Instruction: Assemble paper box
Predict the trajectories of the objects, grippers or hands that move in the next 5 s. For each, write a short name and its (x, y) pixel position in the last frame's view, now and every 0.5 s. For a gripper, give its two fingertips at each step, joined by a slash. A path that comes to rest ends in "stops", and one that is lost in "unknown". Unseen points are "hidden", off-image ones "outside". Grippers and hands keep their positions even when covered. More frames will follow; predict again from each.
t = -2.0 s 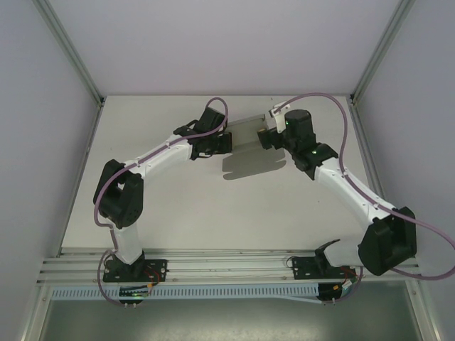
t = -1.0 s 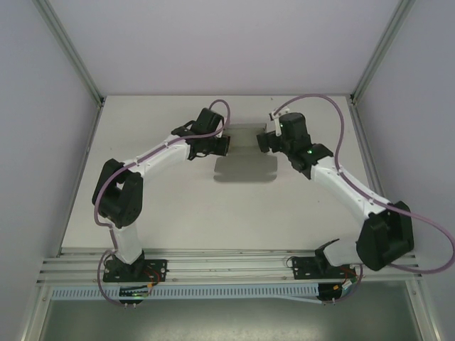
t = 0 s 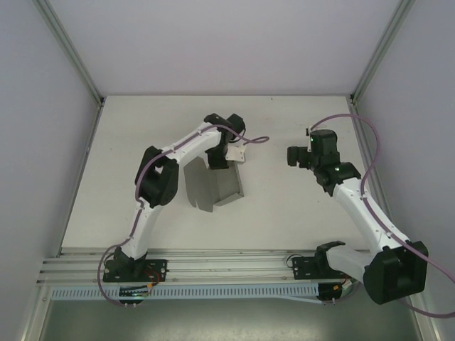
grey paper box: (214, 182) (222, 175) (229, 171) (231, 170) (237, 166) (244, 162) (243, 160) (242, 158) (240, 154) (233, 132) (231, 121)
robot's left gripper: (217, 164)/(217, 164) (225, 160)/(225, 161) (226, 160)/(226, 162) (233, 155)/(234, 165) (237, 153)/(239, 165) (241, 119)/(250, 141) (243, 118)/(253, 139) (244, 139)/(249, 154) (242, 148)/(242, 148) (224, 106)/(224, 106) (209, 93)/(210, 93)
robot's right gripper: (294, 146)/(321, 148) (293, 149)/(319, 150) (294, 149)/(320, 151) (293, 149)/(320, 151) (292, 149)/(319, 151) (287, 149)/(313, 149) (282, 149)/(306, 152) (280, 154)/(304, 157) (281, 155)/(305, 158) (274, 140)/(296, 145) (265, 115)/(282, 114)

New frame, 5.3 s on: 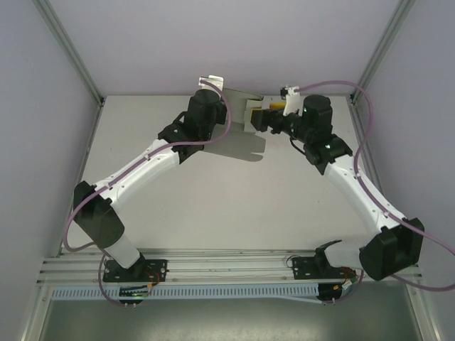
grey paper box: (234, 124) (242, 120) (250, 119) (257, 122) (262, 124) (260, 125) (259, 126) (257, 127) (256, 127) (254, 125) (252, 124)
robot's left gripper: (213, 92)/(213, 92) (213, 91)/(213, 92) (220, 92)/(221, 92) (226, 94)/(227, 94) (214, 90)/(235, 93) (221, 102)/(234, 105) (229, 99)/(238, 101) (224, 107)/(236, 110) (232, 103)/(240, 105) (234, 98)/(237, 99) (237, 98)/(240, 99)
robot's right gripper: (252, 106)/(270, 103) (258, 102)/(260, 102) (268, 99)/(270, 99) (274, 99)/(275, 99) (287, 100)/(289, 100) (283, 101)/(284, 101) (283, 102)/(284, 102) (285, 103)/(286, 103) (278, 104)/(279, 104) stops

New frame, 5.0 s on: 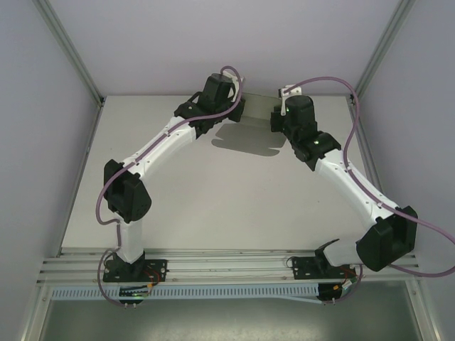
grey paper box: (252, 124) (251, 125) (250, 126) (249, 127) (248, 127) (247, 128) (245, 128) (243, 129) (245, 127) stops
robot's left gripper: (237, 99)/(240, 99) (236, 97)/(237, 97) (230, 96)/(231, 96) (228, 101)/(236, 103) (227, 103)/(236, 105) (232, 105)/(236, 106) (232, 103)/(233, 103) (223, 106)/(231, 108) (224, 110)/(235, 113) (219, 103)/(230, 106) (229, 99)/(231, 99)
robot's right gripper: (279, 103)/(280, 103) (279, 104)/(280, 104) (274, 104)/(276, 104) (275, 107)/(277, 107) (275, 108)/(276, 108) (274, 108)/(275, 108) (272, 108)/(274, 108) (270, 109)/(271, 109) (273, 104)/(274, 104) stops

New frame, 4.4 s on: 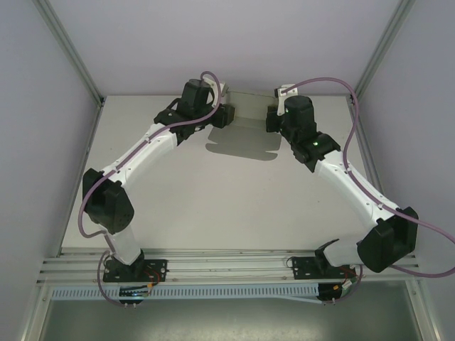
robot's left gripper: (220, 105)/(231, 108) (226, 99)/(231, 100) (229, 101)/(230, 102) (230, 107)/(231, 107) (224, 106)/(225, 106) (218, 108)/(219, 109) (218, 110)/(219, 110) (216, 111)/(217, 111) (216, 108)/(217, 108) (215, 106)/(216, 107) (223, 108)/(224, 108)
robot's right gripper: (273, 103)/(274, 103) (272, 102)/(273, 102) (272, 104)/(273, 104) (276, 102)/(277, 102) (268, 102)/(286, 102) (264, 102)/(284, 100) (256, 104)/(270, 103) (257, 106)/(268, 105) (258, 107)/(266, 107) (261, 103)/(262, 103) (270, 101)/(271, 101)

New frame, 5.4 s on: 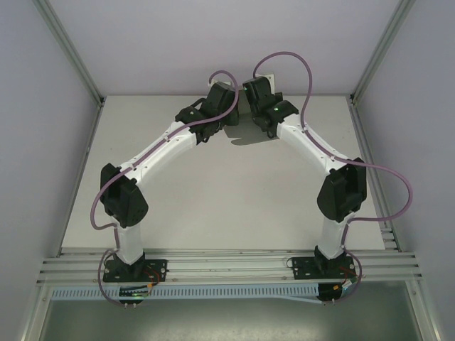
grey paper box: (252, 117) (245, 124) (236, 118) (235, 119) (237, 119) (238, 120) (242, 117) (245, 117) stops
robot's left gripper: (226, 106)/(227, 105) (217, 111)/(218, 111) (209, 103)/(210, 103) (206, 104)/(207, 104) (207, 104)/(208, 104) (208, 105)/(209, 105) (211, 104)/(213, 104) (213, 107)/(214, 107) (218, 104)/(219, 104) (216, 102)/(217, 102) (214, 106)/(215, 105)
robot's right gripper: (272, 96)/(273, 96) (258, 105)/(274, 102) (255, 93)/(274, 87) (243, 89)/(255, 85) (246, 94)/(256, 92) (250, 97)/(258, 95) (255, 94)/(256, 94) (256, 97)/(257, 96) (262, 96)/(264, 96) (259, 92)/(261, 91) (256, 94)/(257, 93)

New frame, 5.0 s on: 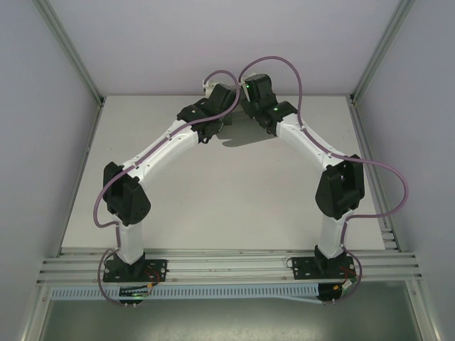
grey paper box: (245, 115) (247, 114) (240, 116) (234, 129) (228, 143) (224, 159) (225, 178) (231, 185) stops
robot's left gripper: (214, 106)/(215, 105) (215, 102)/(216, 102) (211, 103)/(212, 103) (210, 102)/(211, 102) (214, 115)/(215, 116) (223, 140)/(224, 140) (218, 165)/(218, 166) (219, 151)/(231, 170) (179, 108)/(204, 115) (157, 151)/(181, 147) (152, 163)/(176, 156)
robot's right gripper: (256, 94)/(258, 93) (258, 91)/(260, 91) (253, 93)/(271, 93) (252, 93)/(278, 88) (300, 100)/(326, 109) (319, 117)/(343, 130) (321, 127)/(345, 139) (315, 132)/(339, 142) (252, 151)/(270, 138) (232, 174)/(236, 155) (224, 171)/(225, 168)

